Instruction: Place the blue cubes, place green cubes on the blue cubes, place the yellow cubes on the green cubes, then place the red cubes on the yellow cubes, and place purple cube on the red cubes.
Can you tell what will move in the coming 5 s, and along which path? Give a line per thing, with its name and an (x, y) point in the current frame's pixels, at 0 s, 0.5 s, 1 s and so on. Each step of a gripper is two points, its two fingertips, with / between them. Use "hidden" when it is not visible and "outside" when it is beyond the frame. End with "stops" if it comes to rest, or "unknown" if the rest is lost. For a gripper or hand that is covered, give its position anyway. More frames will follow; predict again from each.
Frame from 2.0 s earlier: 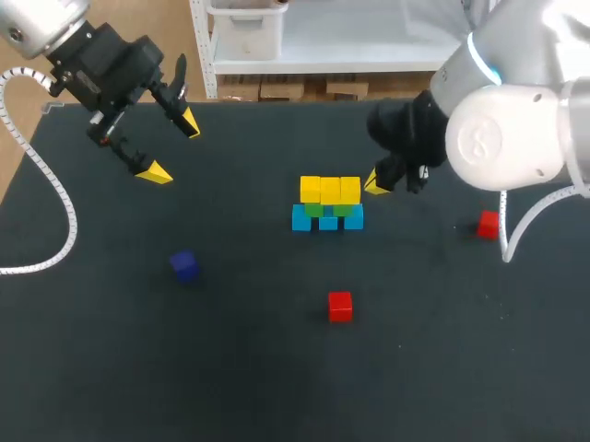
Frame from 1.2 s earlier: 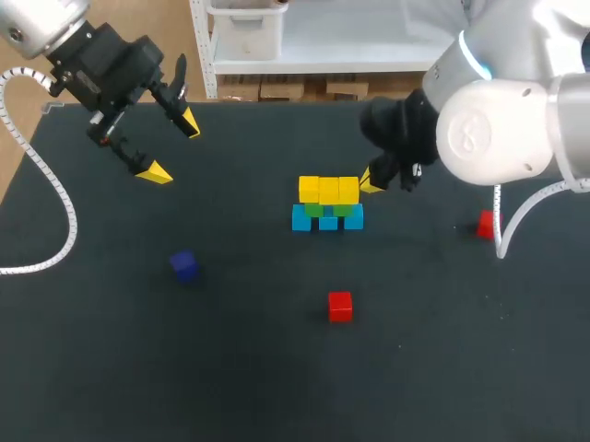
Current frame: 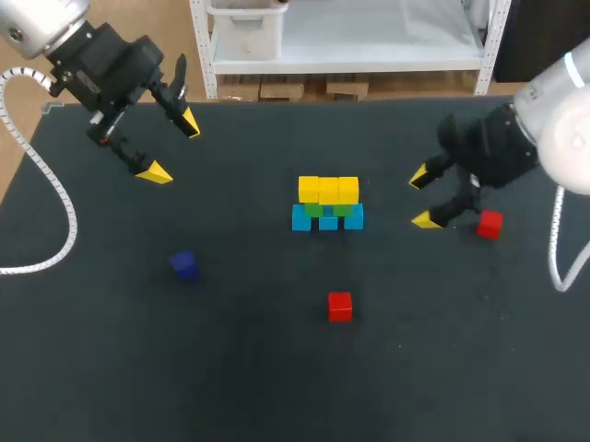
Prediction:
red cube: (490, 225) (490, 225) (490, 225) (490, 225) (490, 222) (490, 215) (484, 200) (453, 172) (413, 155) (378, 156) (360, 162)
robot's right gripper: (419, 222)/(417, 187) (468, 242)/(469, 197) (515, 252)/(519, 208) (508, 243)/(513, 202) (492, 242)/(496, 204) (491, 228)/(493, 215) (487, 208)/(488, 194) (457, 178)/(457, 162) (420, 159)/(419, 143) (382, 162)/(381, 147) (359, 171)/(358, 156)

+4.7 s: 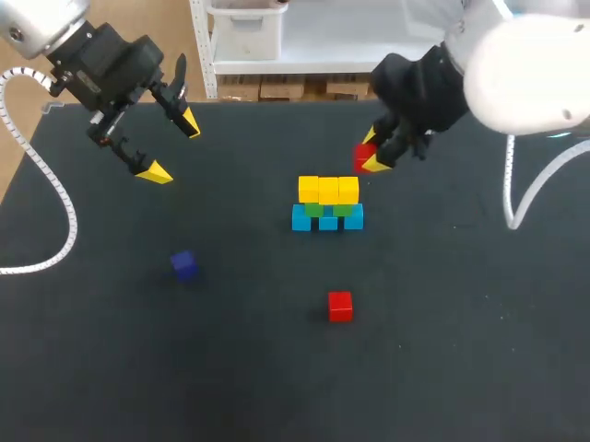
red cube: (364, 158) (357, 165) (349, 171) (342, 177) stops
robot's right gripper: (369, 166)/(368, 150) (355, 172)/(354, 158) (346, 180)/(345, 166) (346, 184)/(346, 170) stops

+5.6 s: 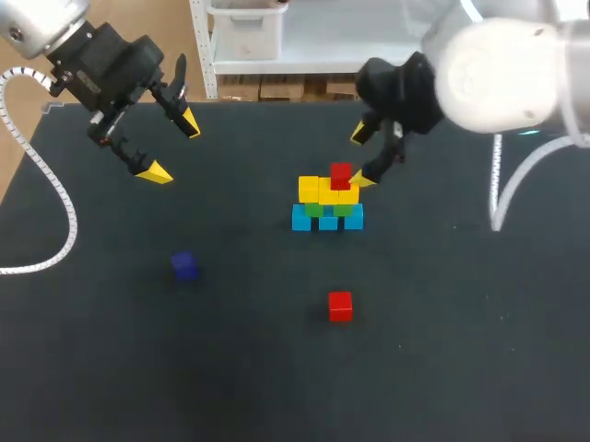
red cube: (340, 307) (340, 307) (340, 307) (340, 307) (340, 307) (340, 307) (340, 307) (340, 307) (340, 307) (340, 308) (320, 285)
robot's left gripper: (194, 135)/(168, 178) (194, 135)/(168, 178) (194, 135)/(168, 178) (204, 141)/(178, 183) (240, 195)/(228, 240) (279, 243)/(265, 296) (314, 262)/(302, 314) (331, 268)/(327, 318) (330, 279)/(332, 329) (332, 297)/(334, 317) (313, 275)/(313, 292)
robot's right gripper: (356, 182)/(358, 143) (418, 200)/(418, 156) (453, 218)/(447, 170) stops

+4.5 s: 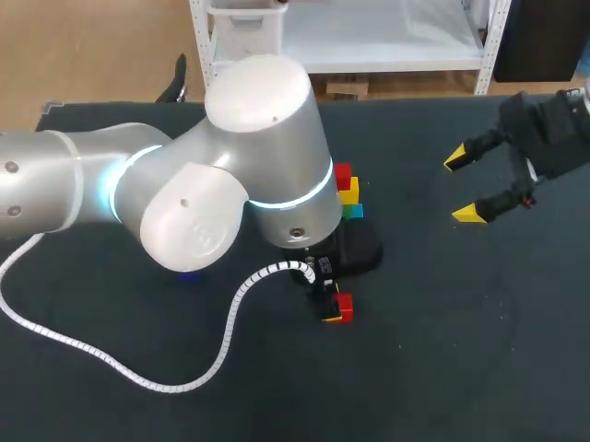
red cube: (340, 308) (320, 285) (269, 223) (249, 170) (283, 160) (308, 164) (315, 169) (319, 172) stops
robot's left gripper: (332, 297)/(334, 317) (313, 275)/(313, 292) (246, 198)/(245, 214) (244, 160)/(242, 175) (278, 150)/(275, 165) (302, 156)/(301, 170) (310, 161)/(310, 174) (313, 163)/(312, 176) (314, 166)/(313, 179) stops

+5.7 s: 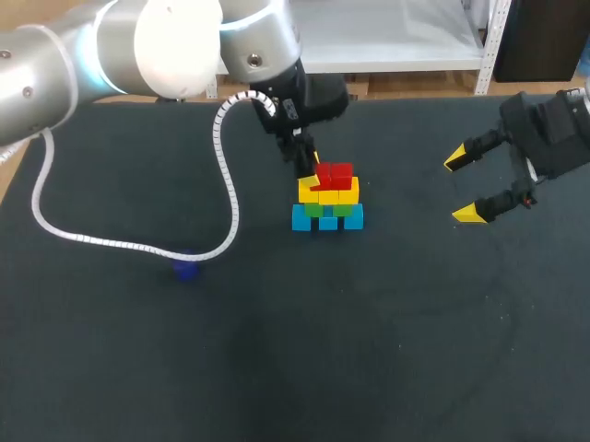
robot's left gripper: (314, 169)/(313, 182) (315, 170)/(314, 182) (315, 165)/(314, 186) (316, 157)/(315, 188) (318, 154)/(318, 183) (317, 153)/(318, 182) (318, 152)/(319, 182) (316, 142)/(314, 178) (250, 158)/(249, 193) (198, 205)/(210, 237) (181, 230)/(199, 267)

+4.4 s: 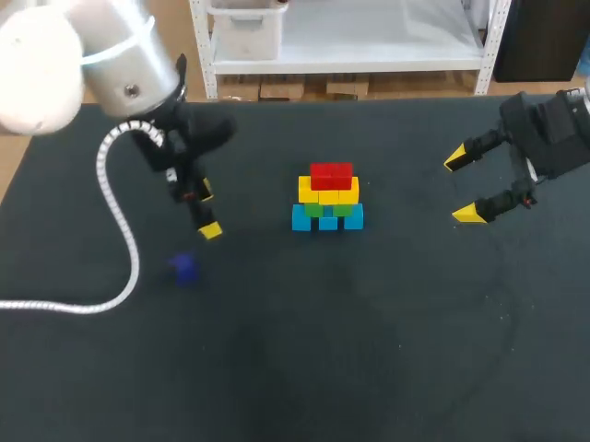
purple cube: (184, 266) (184, 266) (184, 266) (184, 266) (187, 261) (191, 256) (208, 227) (248, 164) (287, 152) (326, 153) (332, 159)
robot's left gripper: (207, 198)/(214, 232) (185, 226)/(203, 262) (165, 246)/(183, 284) (164, 253)/(179, 290) (172, 248)/(185, 282) (182, 259)/(186, 272) (204, 217)/(205, 231) (247, 151)/(244, 165) (289, 128)/(288, 142) (326, 145)/(325, 158) (332, 152)/(332, 165)

